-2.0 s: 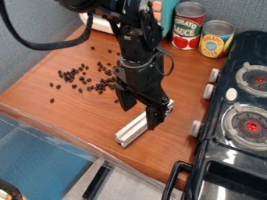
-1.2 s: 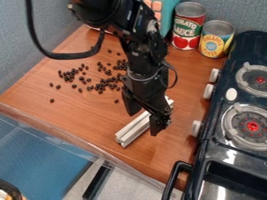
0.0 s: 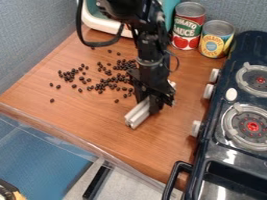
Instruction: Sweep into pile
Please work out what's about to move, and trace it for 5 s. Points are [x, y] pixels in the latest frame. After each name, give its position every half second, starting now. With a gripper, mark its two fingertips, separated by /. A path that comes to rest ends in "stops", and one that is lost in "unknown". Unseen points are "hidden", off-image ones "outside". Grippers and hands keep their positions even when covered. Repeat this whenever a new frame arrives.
silver aluminum bar: [151, 104] [144, 89] [133, 83] [118, 79] [95, 75] [80, 75] [75, 79] [105, 80] [134, 81] [145, 82] [153, 76]
dark coffee beans: [99, 76] [99, 76] [97, 75] [93, 73] [84, 71] [79, 71] [77, 72] stops
black robot gripper: [142, 103]/[154, 112] [135, 89]/[147, 97] [123, 84]/[136, 91] [108, 81]/[121, 87] [86, 77]/[99, 82] [71, 77]/[85, 82] [65, 81]/[80, 86] [96, 83]/[110, 87] [126, 85]/[141, 89] [137, 88]/[152, 90] [146, 83]/[161, 84]

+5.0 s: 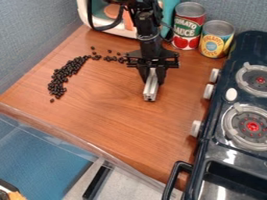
silver aluminum bar: [153, 76] [162, 76] [162, 66] [152, 61] [133, 60] [115, 58] [106, 56] [93, 58] [84, 63] [88, 55] [91, 48]
dark coffee beans: [77, 72] [77, 72] [77, 72] [77, 72] [75, 72] [73, 72] [71, 72] [67, 73] [63, 75] stops
black robot gripper: [146, 83]/[161, 84] [155, 83]/[169, 84] [156, 73]/[170, 74] [145, 68]/[160, 68] [127, 68]/[142, 67] [109, 66]/[123, 64] [102, 66]/[116, 61] [91, 69]/[103, 61] [83, 74]/[95, 64] [87, 66]/[98, 56] [91, 58]/[101, 48]

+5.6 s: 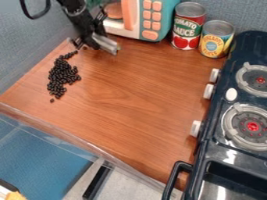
silver aluminum bar: [95, 38] [97, 48] [92, 54] [84, 61] [78, 67] [76, 65] [83, 48] [82, 48] [81, 46] [78, 57] [69, 68]
dark coffee beans: [62, 76] [62, 76] [62, 76] [60, 78] [58, 80] [55, 82] stops
black robot gripper: [96, 49]/[104, 38] [97, 58]/[106, 48] [92, 64]/[101, 54] [85, 72]/[94, 60] [79, 78]/[88, 66] [78, 77]/[87, 64] [86, 59]/[93, 47] [83, 58]/[91, 46] [83, 56]/[91, 45] [80, 67]/[88, 55] [73, 79]/[80, 65]

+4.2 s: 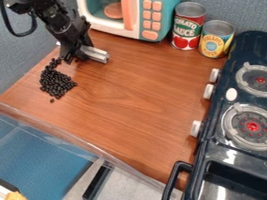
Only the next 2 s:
silver aluminum bar: [82, 50] [75, 62] [63, 71] [83, 60] [94, 54]
black robot gripper: [84, 60]/[91, 48] [78, 72]/[85, 60] [69, 83]/[76, 68] [87, 73]/[95, 59] [98, 67]/[106, 53]

